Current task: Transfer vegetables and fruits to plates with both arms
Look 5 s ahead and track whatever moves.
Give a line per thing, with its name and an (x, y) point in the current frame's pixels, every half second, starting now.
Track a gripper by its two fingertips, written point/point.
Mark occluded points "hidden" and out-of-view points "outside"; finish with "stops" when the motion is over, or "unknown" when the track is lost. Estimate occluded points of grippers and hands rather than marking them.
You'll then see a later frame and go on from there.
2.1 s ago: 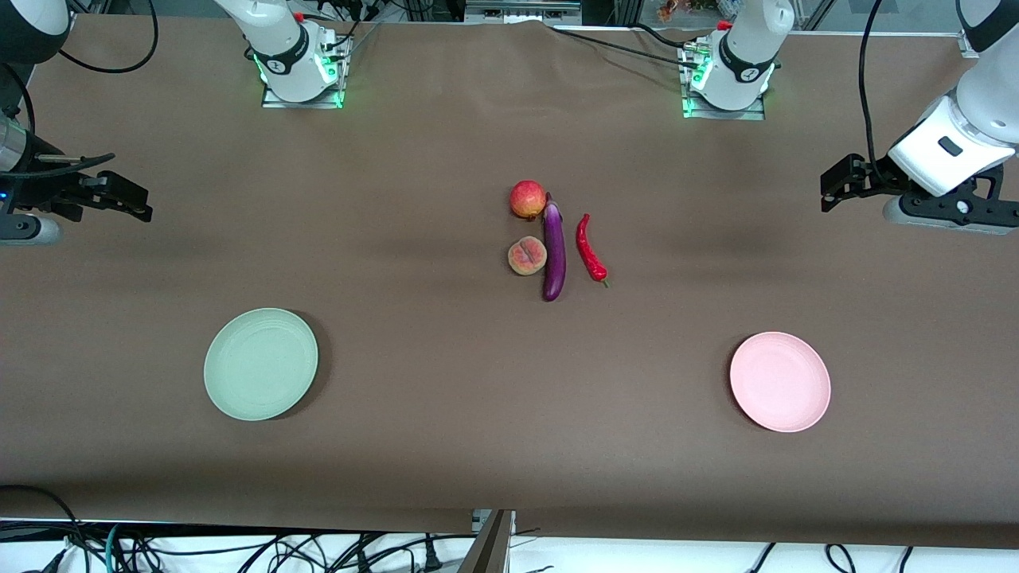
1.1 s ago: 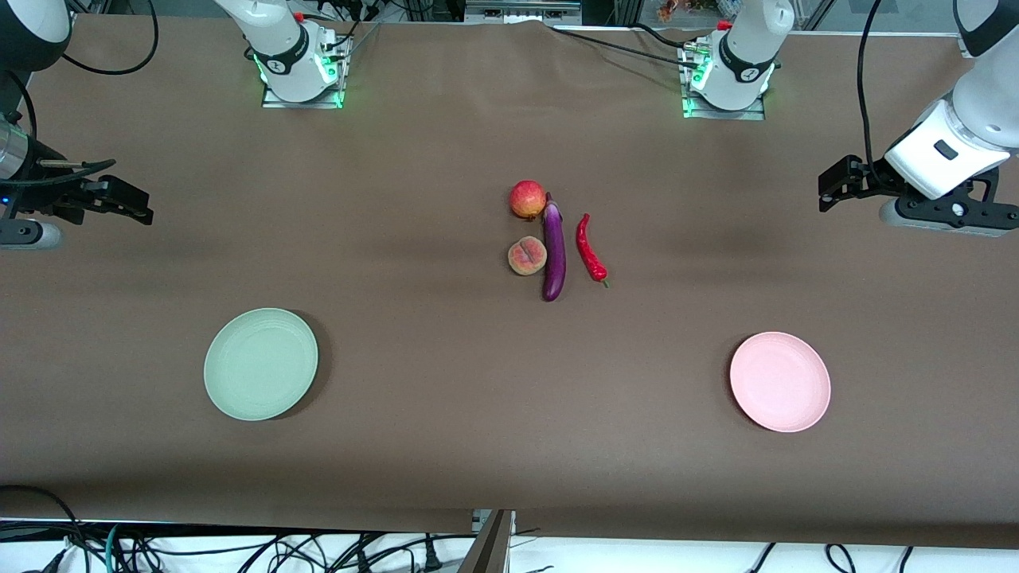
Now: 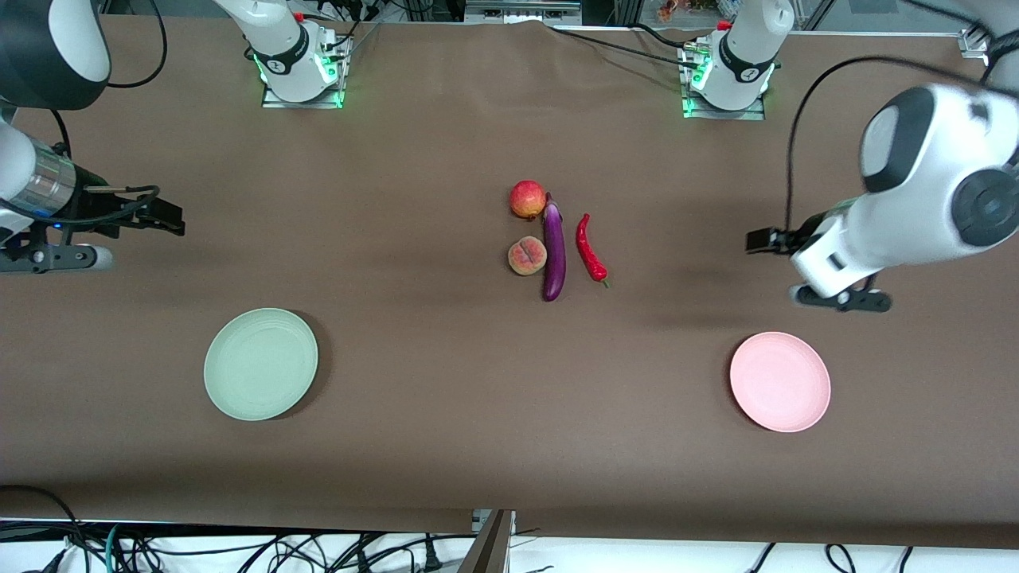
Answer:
red chili pepper: (589, 250) (589, 250) (589, 250) hidden hidden (681, 272) (748, 299) hidden hidden hidden hidden
robot's left gripper: (749, 249)/(801, 254) (646, 265)/(695, 262) (591, 262)/(633, 257) (570, 258)/(604, 250) (597, 267)/(606, 265) (668, 288)/(679, 285) (749, 322)/(762, 323) (756, 356)/(768, 360) (764, 375)/(776, 379) stops
robot's right gripper: (122, 232)/(182, 230) (209, 231)/(264, 225) (298, 243)/(348, 238) (331, 247)/(376, 239) (426, 212)/(471, 213) (486, 183)/(528, 188) (503, 191)/(543, 196) (504, 208)/(543, 211) (509, 213)/(542, 215) (522, 217)/(529, 218) (490, 225)/(498, 225)

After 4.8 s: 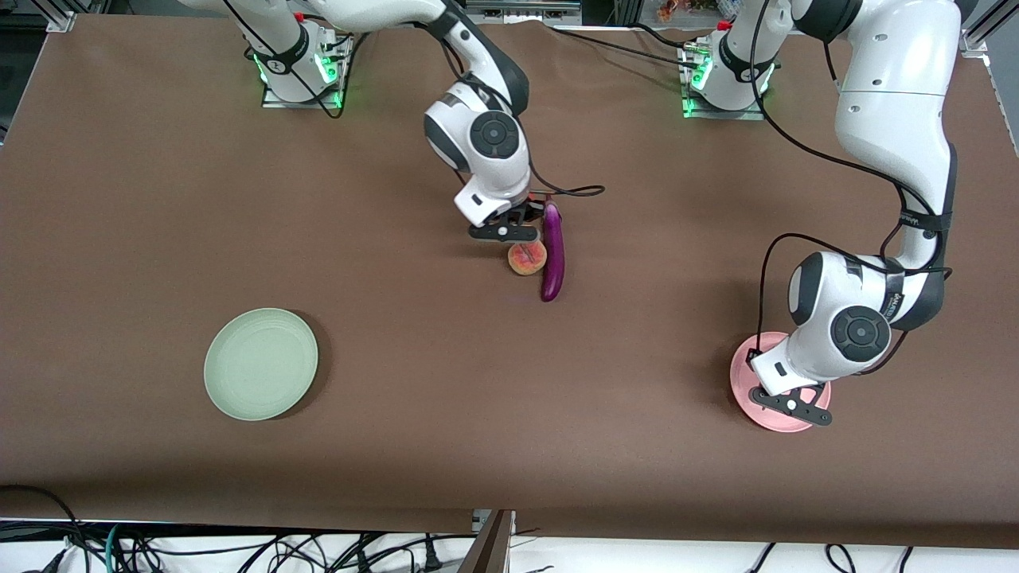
red pomegranate: hidden (409, 242) (245, 296) (238, 322) (240, 337) hidden (240, 337) stops
pink-yellow peach: (527, 255) (527, 255) (527, 255) (527, 255) (527, 255) (527, 255) (524, 254) (513, 251) (506, 250) hidden hidden
purple eggplant: (554, 250) (554, 250) (554, 250) (554, 250) (554, 250) (554, 250) (554, 251) (555, 253) (582, 264) (657, 294) (733, 340)
robot's left gripper: (762, 374)/(773, 378) (746, 372)/(784, 384) (745, 357)/(793, 372) (761, 322)/(814, 337) (653, 253)/(695, 274) (571, 224)/(609, 245) (537, 217)/(575, 232) (544, 228)/(569, 238) (572, 235)/(588, 241) (648, 265)/(665, 268) (732, 317)/(751, 322)
robot's right gripper: (511, 223)/(519, 224) (400, 264)/(408, 264) (239, 323)/(247, 322) (239, 350)/(247, 349) (227, 372)/(257, 365) (312, 357)/(356, 352) (406, 315)/(449, 318) (417, 310)/(460, 313) (444, 293)/(487, 295) (476, 265)/(519, 264) (477, 259)/(517, 257)

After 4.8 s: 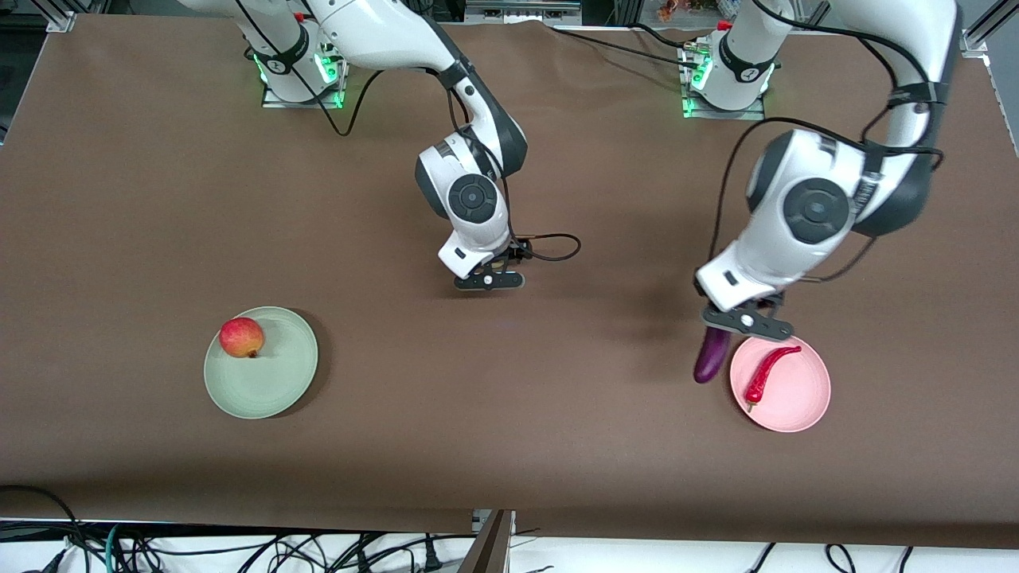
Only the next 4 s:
pink-yellow peach: hidden hidden (497, 258) hidden (275, 357) (282, 365) (286, 362) (289, 354) (290, 349)
purple eggplant: (720, 331) (764, 361) (808, 390) (798, 383) stops
robot's left gripper: (712, 301)/(731, 305) (782, 353)/(801, 360) (809, 372)/(826, 379) (790, 363)/(811, 372) (789, 366)/(837, 387) (829, 343)/(889, 359) (855, 239)/(917, 244) (851, 219)/(914, 223) (847, 219)/(909, 223)
robot's right gripper: (475, 261)/(516, 259) (478, 253)/(518, 250) (473, 260)/(504, 259) (346, 323)/(382, 318) (246, 355)/(281, 348) (263, 362)/(302, 355) (229, 358)/(278, 348) (162, 306)/(218, 296) (121, 236)/(181, 229)

